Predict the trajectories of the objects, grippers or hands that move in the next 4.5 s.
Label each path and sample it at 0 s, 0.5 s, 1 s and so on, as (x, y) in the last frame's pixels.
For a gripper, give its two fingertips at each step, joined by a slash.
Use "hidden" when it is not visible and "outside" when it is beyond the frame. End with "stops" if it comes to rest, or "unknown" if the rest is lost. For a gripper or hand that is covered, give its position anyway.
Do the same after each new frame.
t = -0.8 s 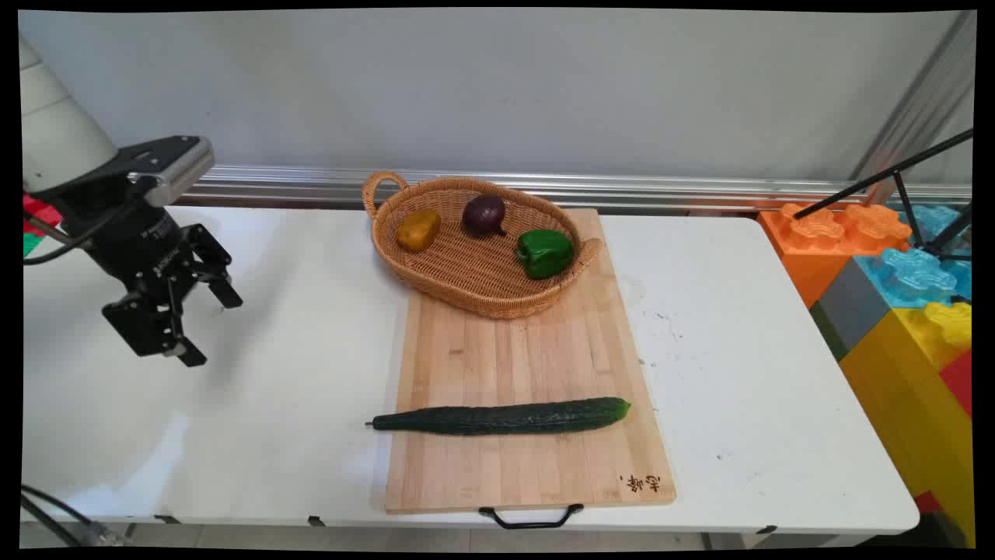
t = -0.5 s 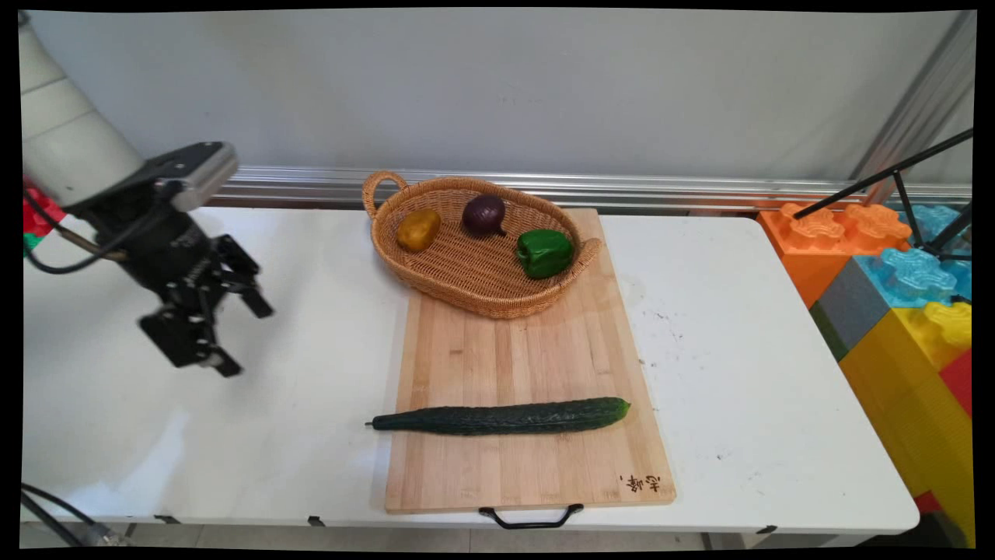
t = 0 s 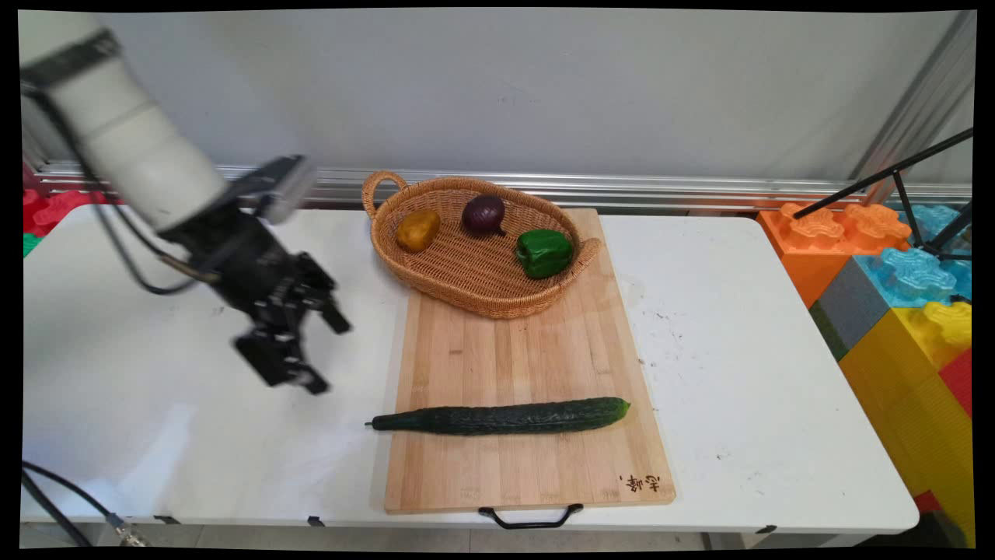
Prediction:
long green cucumber: (502, 417) (502, 417) (502, 417) (502, 417) (510, 411) (519, 385) (527, 287) (522, 220) (513, 210) (513, 215)
black robot gripper: (345, 328)/(322, 389) (433, 358)/(418, 419) (487, 383)/(484, 442) (509, 395)/(510, 446) (522, 396)/(527, 434) (533, 375)/(541, 401) (539, 277)/(547, 299) (534, 210)/(541, 229) (525, 201)/(531, 219) (524, 205)/(530, 224)

